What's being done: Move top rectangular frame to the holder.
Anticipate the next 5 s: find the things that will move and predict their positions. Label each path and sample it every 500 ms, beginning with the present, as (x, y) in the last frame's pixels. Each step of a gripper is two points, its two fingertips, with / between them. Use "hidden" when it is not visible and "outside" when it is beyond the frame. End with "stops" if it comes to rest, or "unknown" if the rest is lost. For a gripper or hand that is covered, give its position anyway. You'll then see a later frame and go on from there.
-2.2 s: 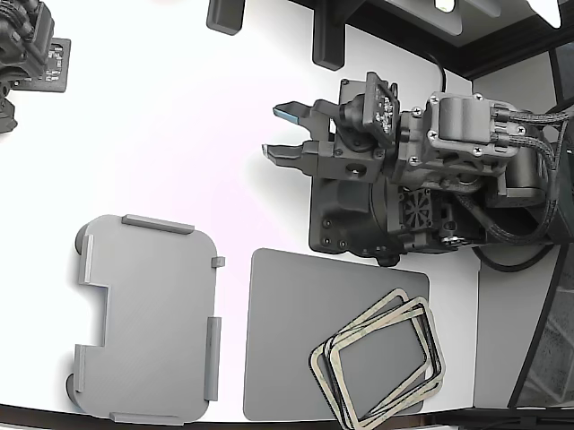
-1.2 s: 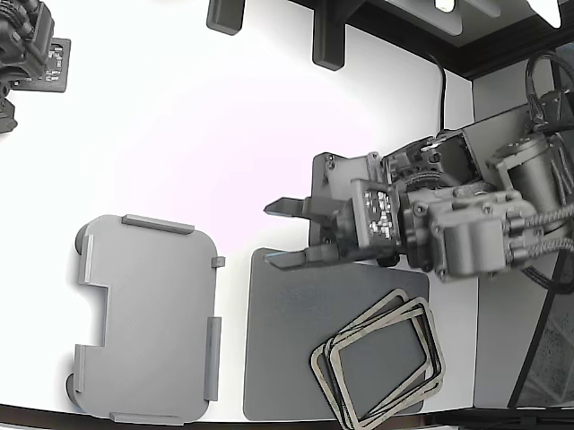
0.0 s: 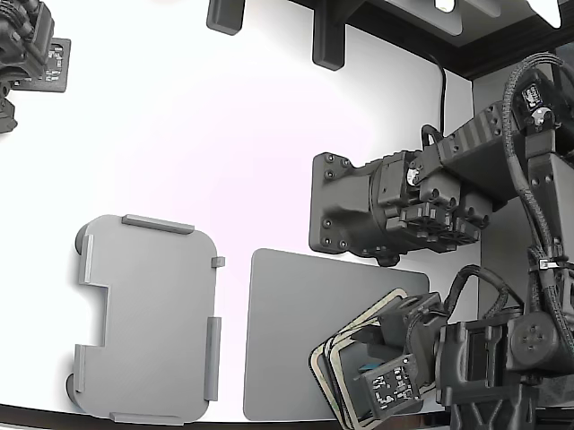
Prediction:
beige rectangular frame: (387, 363) (387, 363) (387, 363) (387, 363) (387, 363) (387, 363) (387, 363) (385, 375) (342, 410) (232, 377) (162, 320)
right gripper: (351, 336)/(360, 369) (361, 330)/(370, 364) (357, 327)/(366, 356) (355, 327)/(363, 351) (353, 327)/(360, 347) (352, 328)/(358, 342) (352, 329)/(355, 336) (353, 334)/(356, 341) (327, 343)/(328, 349) (260, 310)/(259, 314) (214, 280)/(212, 279)

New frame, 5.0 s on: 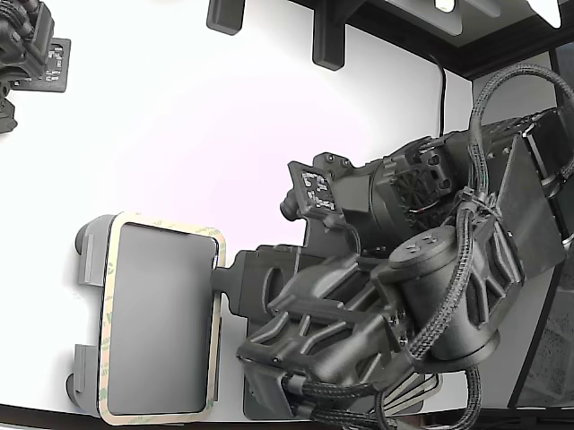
beige rectangular frame: (162, 320) (153, 321) (154, 323) (152, 321) (151, 320) (152, 320) (153, 320) (154, 319) (154, 319) (151, 319) (149, 320)
right gripper: (214, 280)/(212, 279) (205, 284)/(202, 282) (205, 286)/(203, 284) (204, 285)/(201, 283) (203, 284)/(200, 282) (203, 284)/(201, 281) (204, 283)/(201, 280) (204, 283)/(201, 280) (204, 283)/(201, 280) (203, 281)/(198, 277) (203, 276)/(192, 271)

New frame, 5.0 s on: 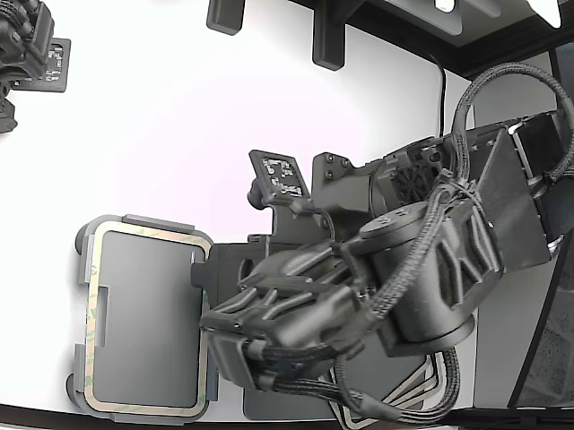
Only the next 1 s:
right gripper: (203, 276)/(192, 271) (249, 177)/(224, 195) (277, 99)/(268, 139)

